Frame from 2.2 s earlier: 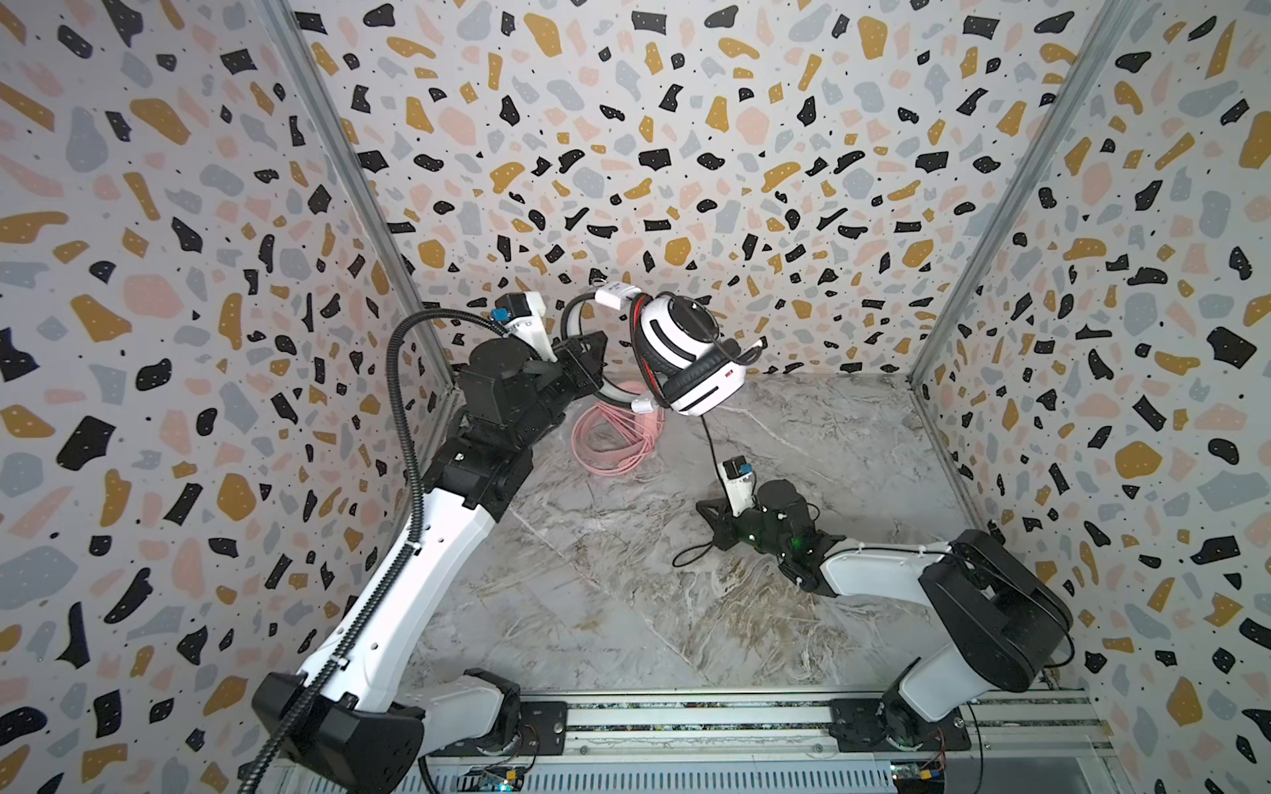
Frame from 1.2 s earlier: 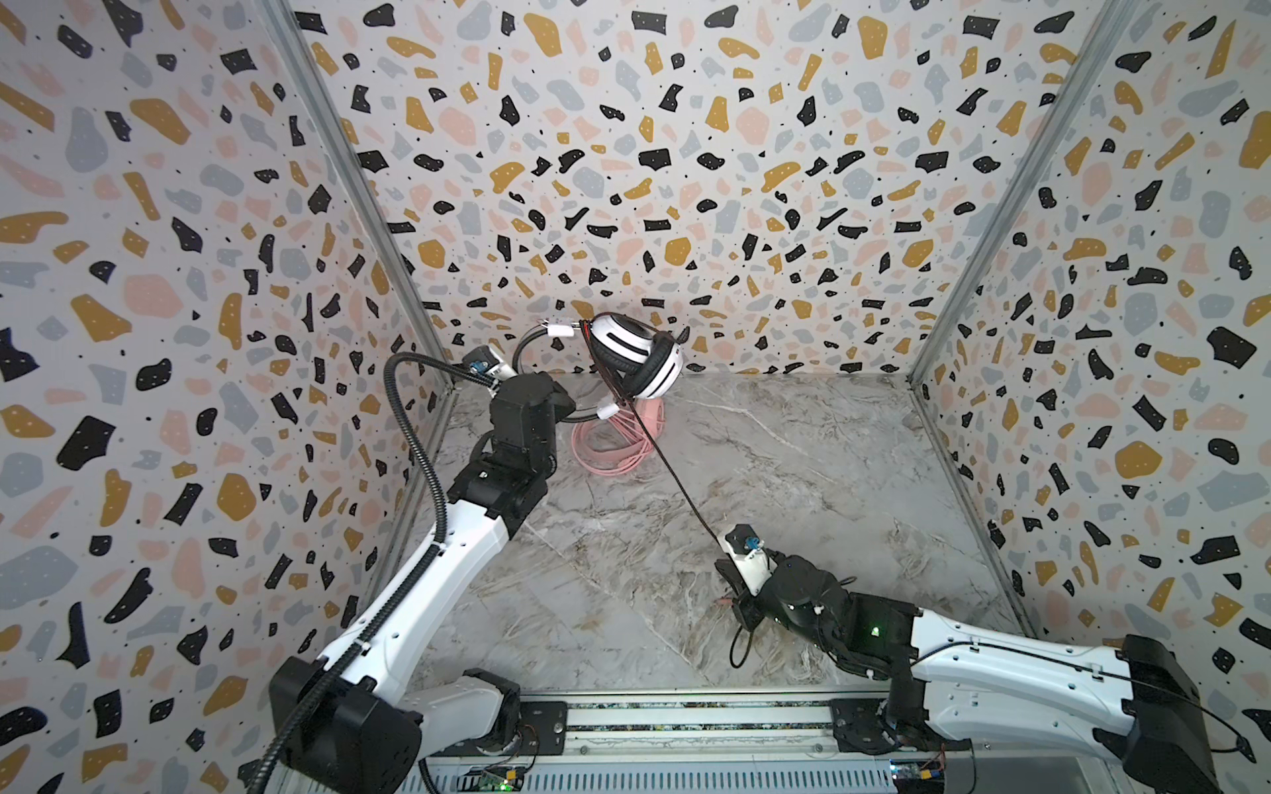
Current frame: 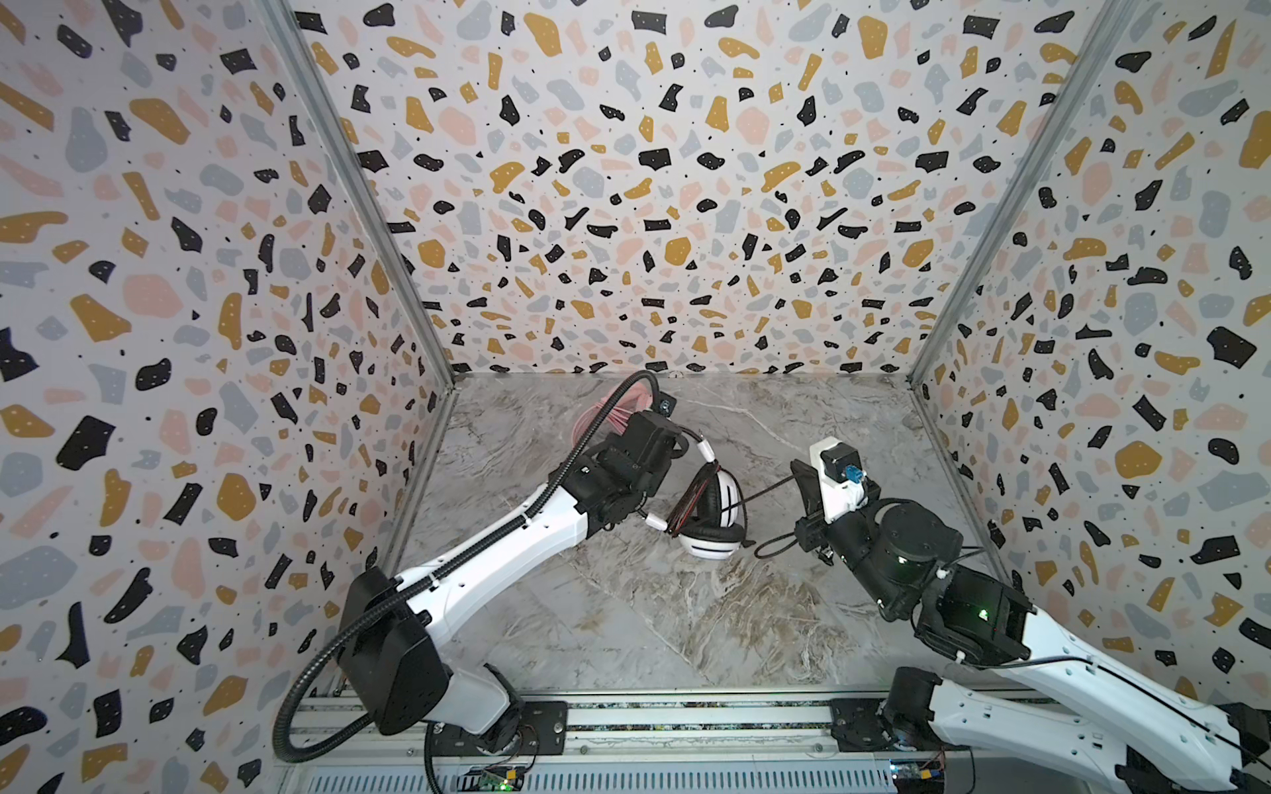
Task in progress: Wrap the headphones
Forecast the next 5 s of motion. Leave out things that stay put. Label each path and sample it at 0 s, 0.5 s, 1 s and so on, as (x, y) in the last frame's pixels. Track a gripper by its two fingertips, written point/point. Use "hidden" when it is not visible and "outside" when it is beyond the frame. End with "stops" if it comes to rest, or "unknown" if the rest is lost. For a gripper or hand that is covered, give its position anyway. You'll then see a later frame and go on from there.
black and white headphones: (697, 498) (709, 551) (723, 563) (739, 551) (743, 490) (737, 432) (720, 396) (709, 375) (709, 375) (676, 345) (639, 322)
robot's left gripper: (634, 445)/(636, 446) (656, 493)/(658, 494) (674, 491)/(676, 493) (697, 475)/(699, 476) (695, 416)/(697, 417) (698, 395)/(699, 396) (666, 354)/(668, 353) (667, 347)/(669, 347) (667, 351)/(669, 351) (631, 334)/(633, 333) (583, 325)/(585, 324)
robot's right gripper: (793, 464)/(794, 463) (793, 460)/(794, 459) (757, 499)/(759, 497) (724, 517)/(729, 513) (715, 529)/(723, 520) (713, 531)/(716, 528) (713, 541)/(719, 533) (703, 540)/(712, 525) (681, 515)/(692, 497) (704, 546)/(706, 543) (739, 557)/(741, 555)

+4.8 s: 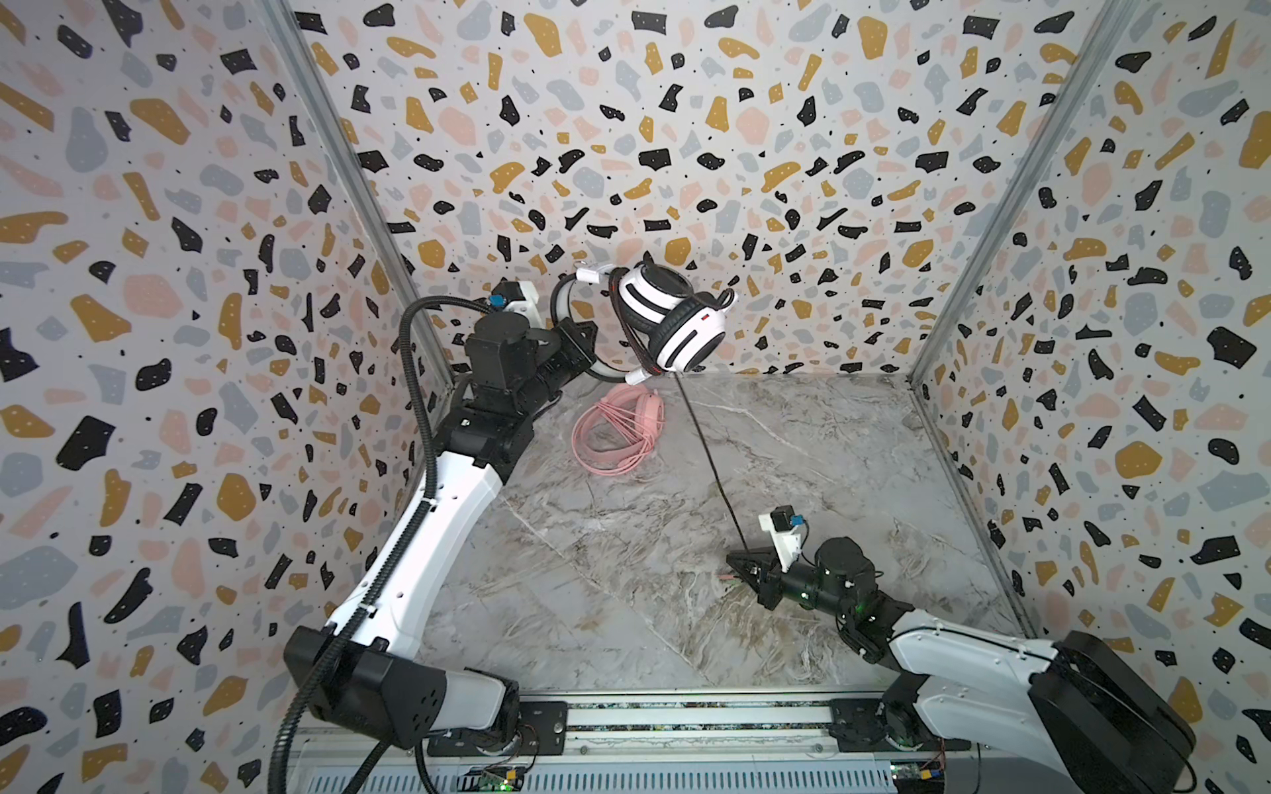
black and white headphones: (651, 322) (622, 322) (625, 397) (713, 487) (731, 538) (733, 554) (756, 552) (792, 536) (777, 470) (770, 439) (763, 435)
robot's left gripper: (594, 326)/(596, 325) (544, 338)/(546, 336) (540, 400)/(542, 398) (653, 451)/(655, 452) (671, 473)/(673, 475) (672, 489)/(675, 490) (692, 481)/(695, 484) (730, 449)/(733, 451) (685, 409)/(688, 409) (680, 415)/(682, 414) (678, 417)/(680, 416)
robot's right gripper: (727, 559)/(730, 556) (734, 567)/(736, 564) (730, 556)/(734, 551) (813, 446)/(819, 443) (840, 402)/(845, 401) (796, 437)/(800, 436) (776, 471)/(779, 470) (770, 482)/(772, 480) (779, 486)/(780, 485) (770, 489)/(771, 488) (757, 480)/(757, 479)

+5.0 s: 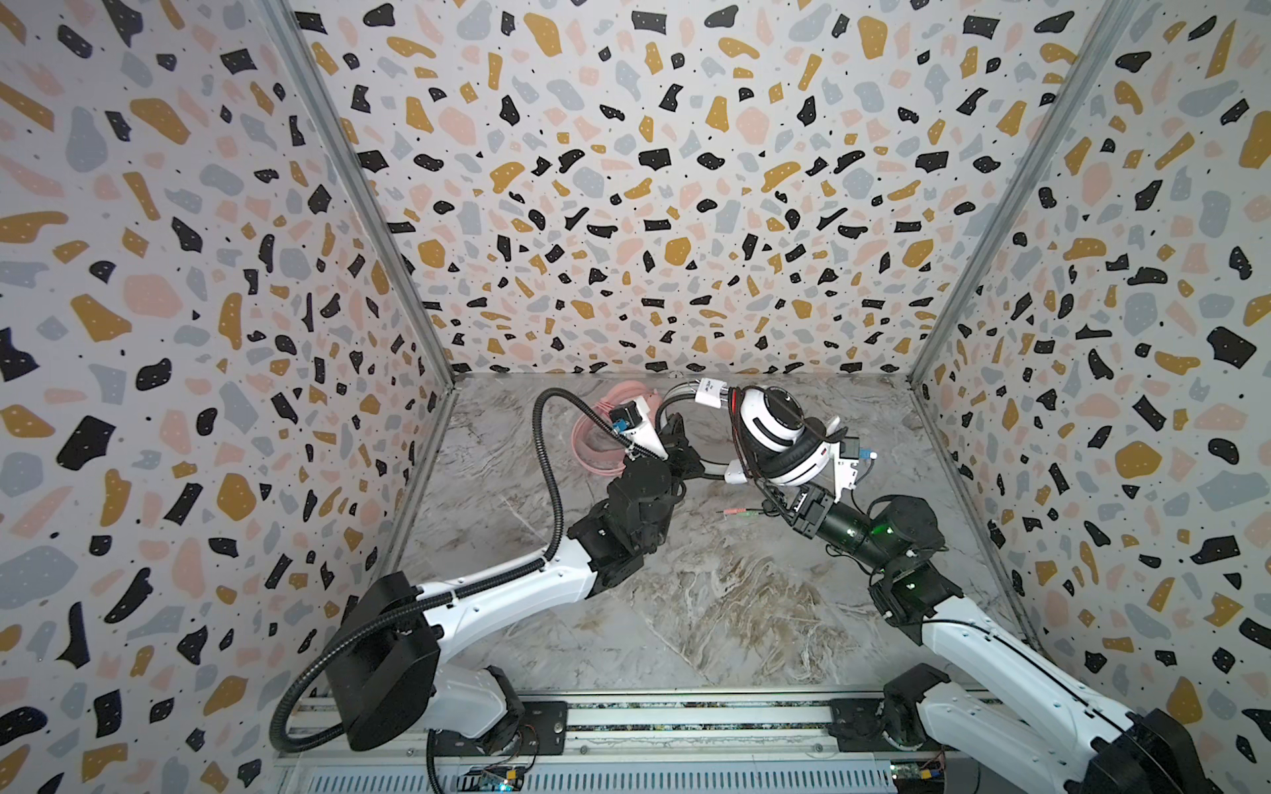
black and white headphones: (763, 435) (751, 437) (745, 445) (758, 481) (765, 518) (762, 527) (759, 537) (754, 545) (749, 535) (739, 529) (732, 527)
robot's left gripper: (678, 417)/(680, 416) (673, 429)/(675, 429) (675, 448)/(677, 447) (688, 490)/(691, 489) (698, 525)/(701, 525) (703, 540)/(706, 539) (703, 546)/(706, 546) (694, 554)/(697, 553) (693, 535)/(695, 535) (681, 536)/(683, 535) (678, 535)/(680, 534)
robot's right gripper: (757, 480)/(757, 479) (748, 483)/(748, 484) (745, 490)/(745, 490) (766, 520)/(767, 521) (771, 555)/(773, 557) (772, 563)/(777, 566) (771, 568)/(781, 573) (777, 582)/(791, 582) (781, 576)/(799, 575) (766, 574)/(789, 569) (764, 568)/(777, 566)

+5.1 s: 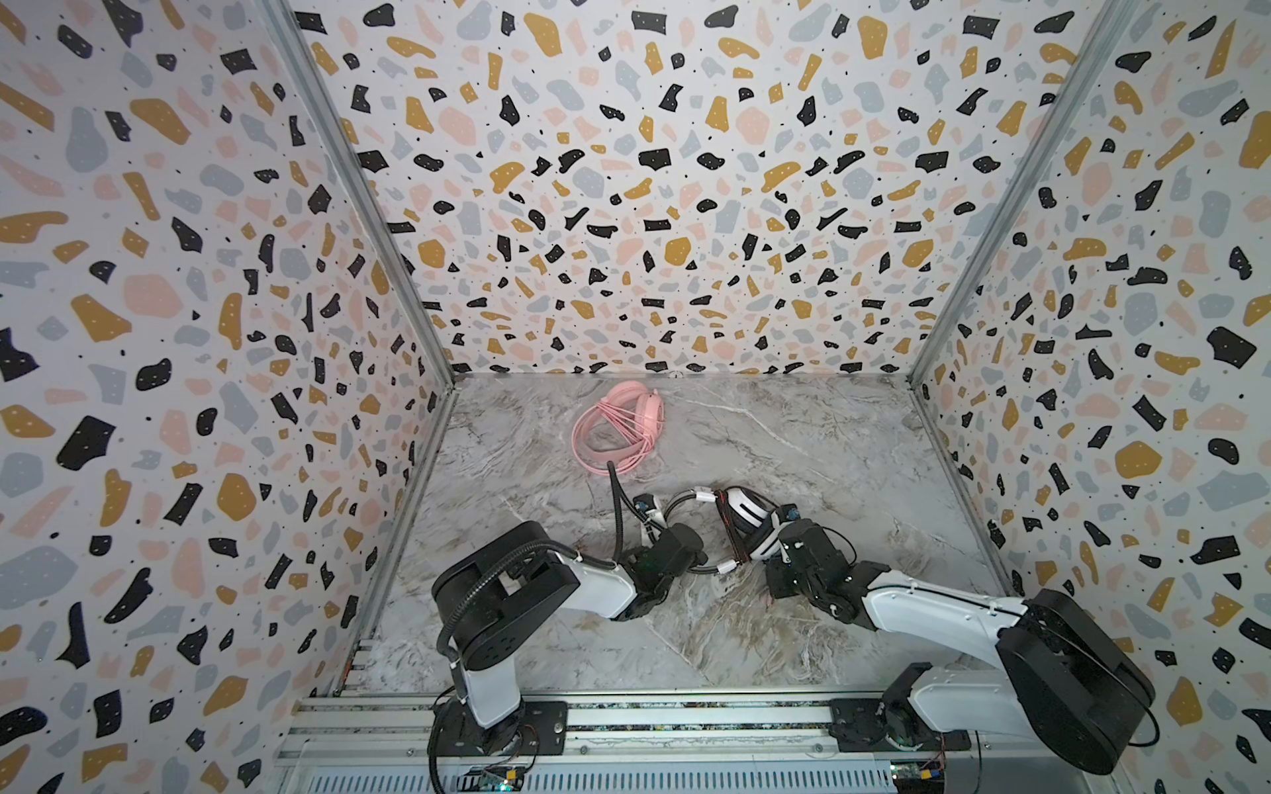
robot's right gripper: (767, 568)/(776, 566) (771, 574)/(773, 573) (762, 582)/(788, 579) (771, 571)/(797, 570) (763, 593)/(790, 590) (759, 592)/(780, 589) (767, 598)/(774, 596) (770, 596)/(777, 594) (765, 587)/(766, 587) (771, 582)/(792, 579) (758, 582)/(782, 576)

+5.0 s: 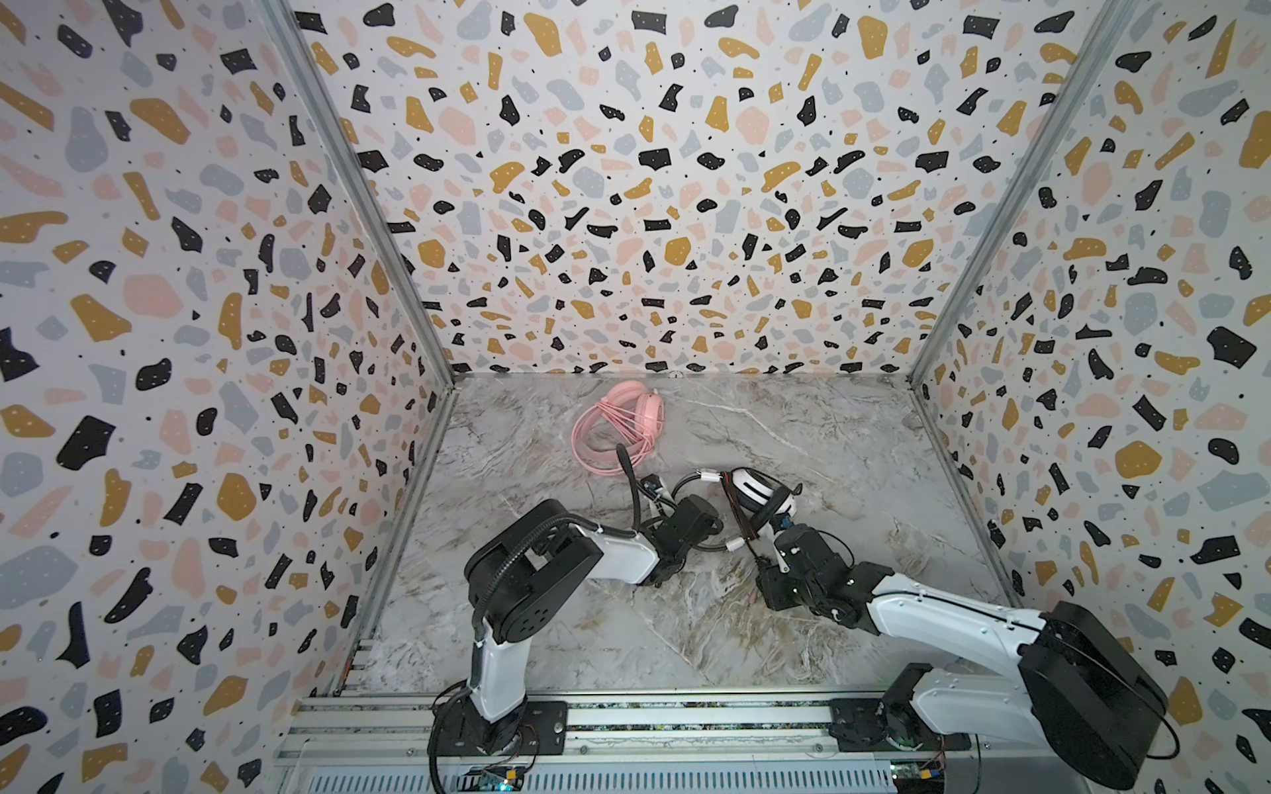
black and white headphones: (741, 506) (741, 506) (741, 506) (741, 506) (741, 506) (740, 505) (732, 502) (718, 497) (706, 495) (704, 496) (718, 499)
robot's right gripper: (758, 582)/(782, 576) (759, 564)/(762, 563) (745, 544)/(754, 542) (748, 565)/(771, 558) (750, 564)/(755, 563) (743, 550)/(748, 549) (724, 537)/(729, 537) (717, 520)/(722, 521) (710, 510)/(715, 510) (716, 503)/(721, 502) (713, 524)/(730, 519)

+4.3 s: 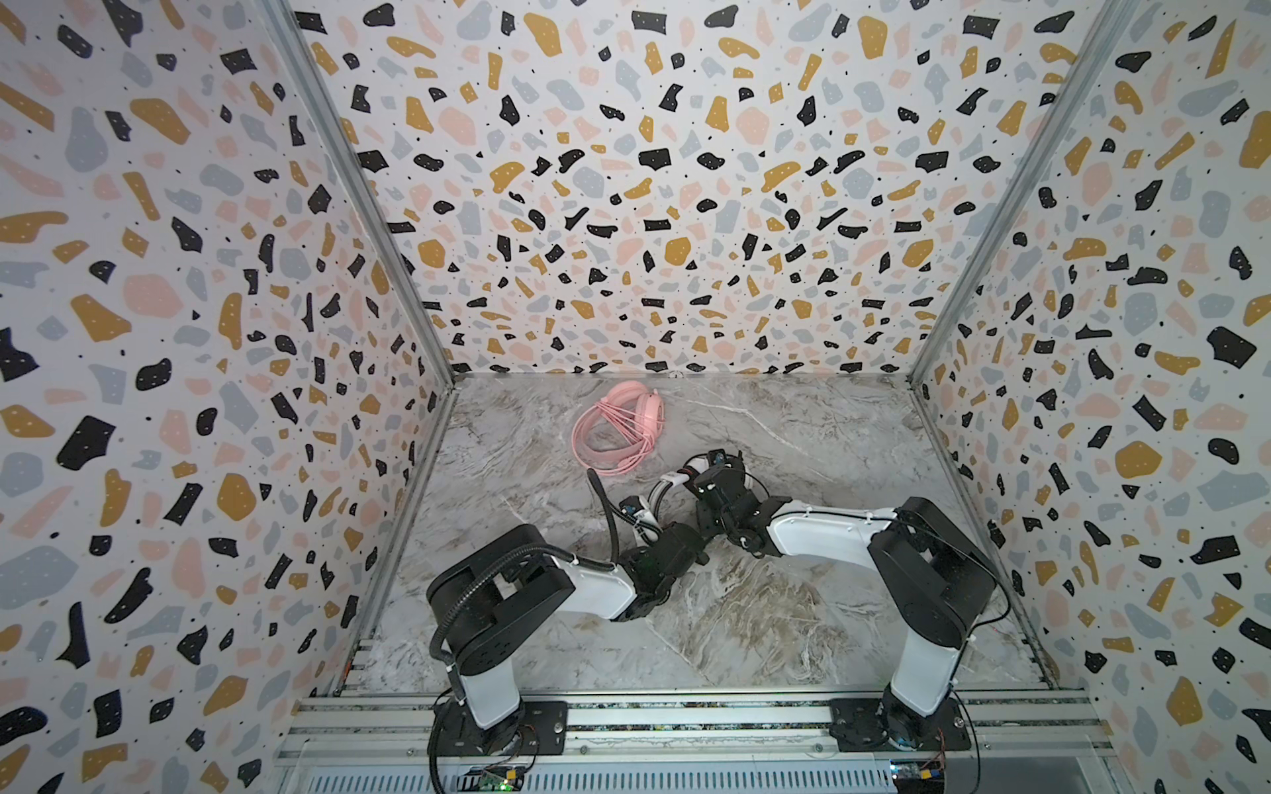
black and white headphones: (699, 494) (713, 498) (726, 501) (741, 499) (761, 475) (772, 461) stops
robot's left gripper: (673, 533)/(676, 531) (676, 537)/(680, 535) (687, 532)/(690, 531) (699, 526)/(701, 525) (719, 506)/(721, 504) (725, 483)/(736, 476) (715, 476)/(736, 465) (680, 456)/(705, 447) (512, 489)/(568, 468) (429, 560)/(479, 518) (443, 533)/(493, 504)
robot's right gripper: (712, 504)/(718, 503) (714, 515)/(725, 511) (711, 520)/(733, 514) (720, 514)/(739, 509) (757, 512)/(776, 506) (779, 543)/(798, 540) (784, 543)/(804, 541) (811, 513)/(835, 514) (863, 496)/(899, 505) (854, 508)/(893, 513) (834, 488)/(885, 487)

